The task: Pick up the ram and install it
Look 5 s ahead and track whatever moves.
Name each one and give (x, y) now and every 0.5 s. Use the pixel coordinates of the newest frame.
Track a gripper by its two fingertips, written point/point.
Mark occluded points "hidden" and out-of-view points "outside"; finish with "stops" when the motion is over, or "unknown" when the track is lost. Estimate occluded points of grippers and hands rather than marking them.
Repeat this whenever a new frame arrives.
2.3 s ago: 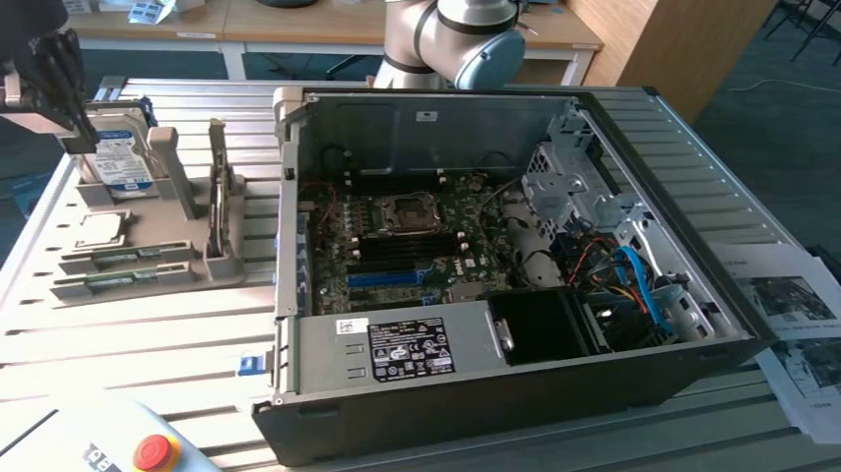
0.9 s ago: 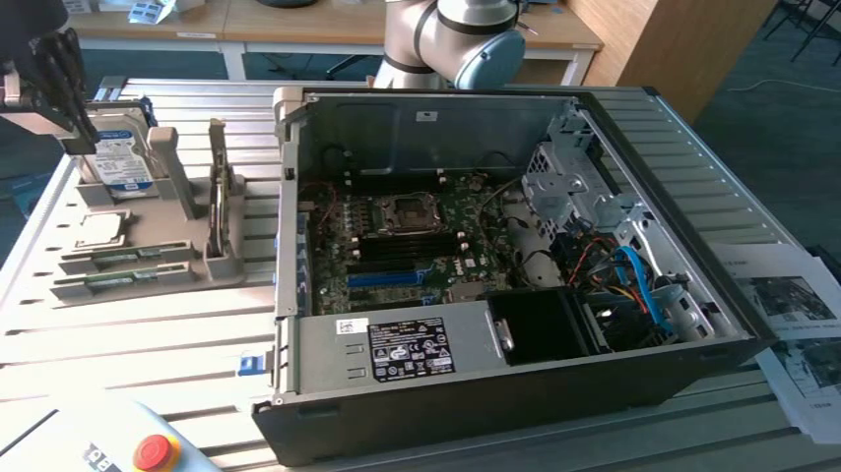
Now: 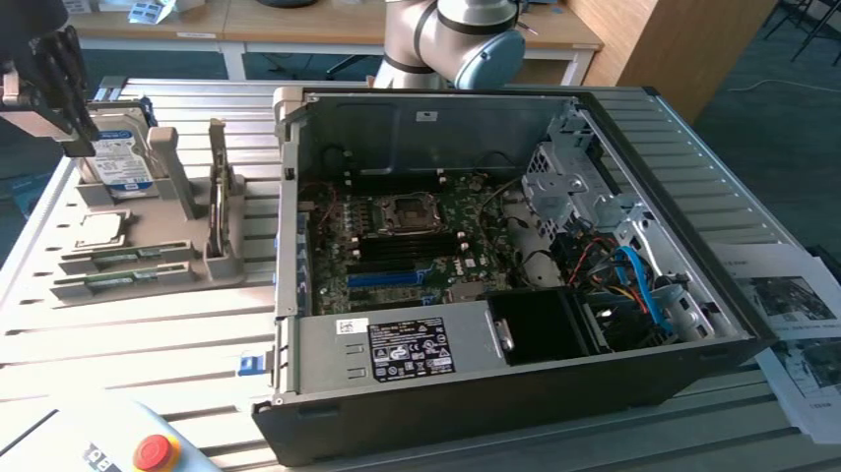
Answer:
gripper: (92, 145)/(88, 156) (93, 144)/(88, 158) (95, 150)/(91, 163) (99, 156)/(95, 170) (102, 162)/(98, 176) (105, 167)/(101, 181) (107, 171)/(103, 185) (107, 171)/(103, 185) (106, 174)/(103, 188) (105, 178)/(101, 192) (104, 181)/(100, 195)

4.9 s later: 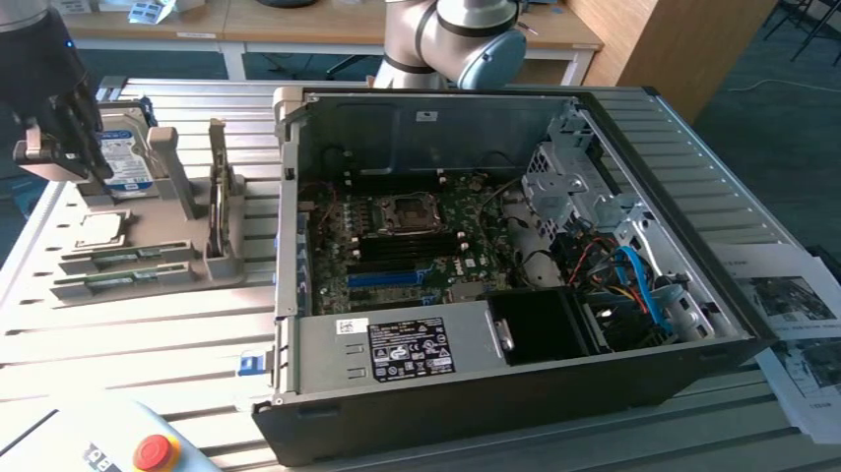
gripper: (104, 181)/(100, 195) (104, 181)/(100, 195) (105, 182)/(101, 196) (106, 185)/(102, 199) (107, 187)/(103, 201) (109, 190)/(105, 204) (110, 193)/(107, 207) (112, 196)/(109, 210) stops

